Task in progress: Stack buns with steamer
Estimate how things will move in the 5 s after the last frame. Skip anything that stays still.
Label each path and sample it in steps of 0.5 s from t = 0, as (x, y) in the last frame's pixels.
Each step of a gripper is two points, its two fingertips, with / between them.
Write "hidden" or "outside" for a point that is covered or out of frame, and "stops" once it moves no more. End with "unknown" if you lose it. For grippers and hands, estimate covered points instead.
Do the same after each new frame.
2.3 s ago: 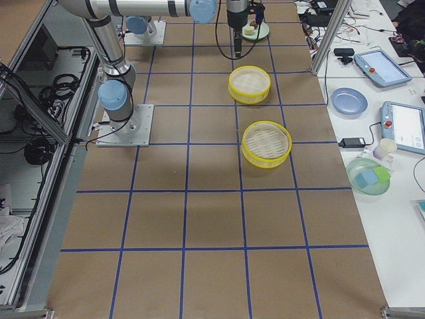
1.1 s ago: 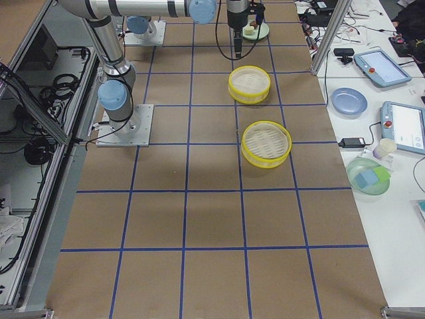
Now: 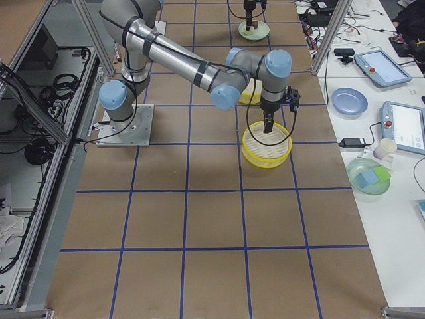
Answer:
yellow steamer tray: (266, 144) (266, 144) (266, 144) (264, 143) (260, 143) (260, 141) (263, 134) (265, 118) (264, 98) (259, 70) (255, 71)
white bun: (248, 30) (251, 28) (254, 26) (257, 32) (261, 40) (258, 53) (251, 66) hidden hidden hidden hidden
robot's left gripper: (247, 24)/(248, 32) (246, 29)/(247, 35) (249, 30)/(249, 32) (261, 28)/(261, 28) (262, 42)/(263, 43) (254, 61)/(254, 62) (248, 68)/(249, 70) (248, 62)/(251, 66) (256, 40)/(257, 47) (259, 20)/(259, 28) (255, 17)/(253, 26)
robot's right gripper: (267, 118)/(267, 136) (269, 138)/(270, 156) (268, 148)/(271, 165) (266, 153)/(269, 168) (265, 160)/(266, 164) (265, 161)/(266, 163) (269, 156)/(269, 158) (269, 145)/(269, 147) (266, 114)/(266, 115) (254, 83)/(253, 84) (245, 81)/(245, 82)

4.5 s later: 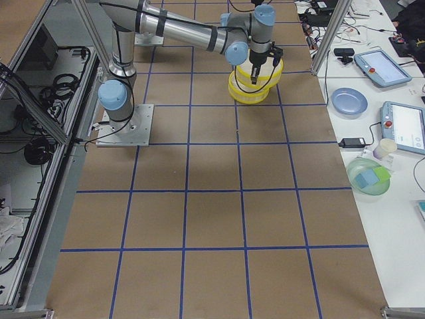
yellow steamer tray: (259, 68) (254, 71) (251, 73) (253, 74) (252, 74) stops
brown bun: hidden hidden hidden hidden hidden hidden (264, 17) (262, 25) (258, 37) (260, 50) (261, 62)
robot's left gripper: (259, 20)/(259, 27) (255, 17)/(253, 26) (254, 21)/(252, 29) (254, 24)/(253, 31) (254, 27)/(254, 29) (257, 22)/(257, 24) (262, 20)/(262, 21) (266, 23)/(266, 24) (259, 39)/(260, 39) (255, 52)/(257, 52) (249, 58)/(256, 58)
robot's right gripper: (253, 82)/(253, 83) (245, 81)/(245, 82) (246, 85)/(246, 86) (248, 86)/(248, 87) (248, 87)/(248, 88) (246, 90)/(246, 91) (246, 91)/(245, 93) (248, 69)/(245, 80) (231, 43)/(228, 56) stops

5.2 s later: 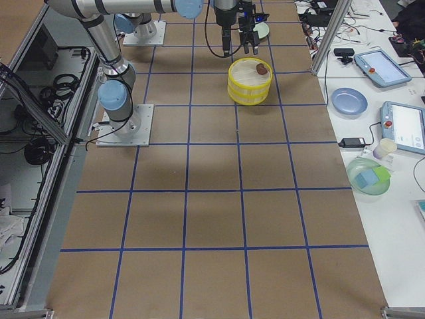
robot's left gripper: (248, 56)/(257, 56) (250, 37)/(255, 42) (248, 10)/(251, 16) outside/(243, 0) outside/(237, 1) stops

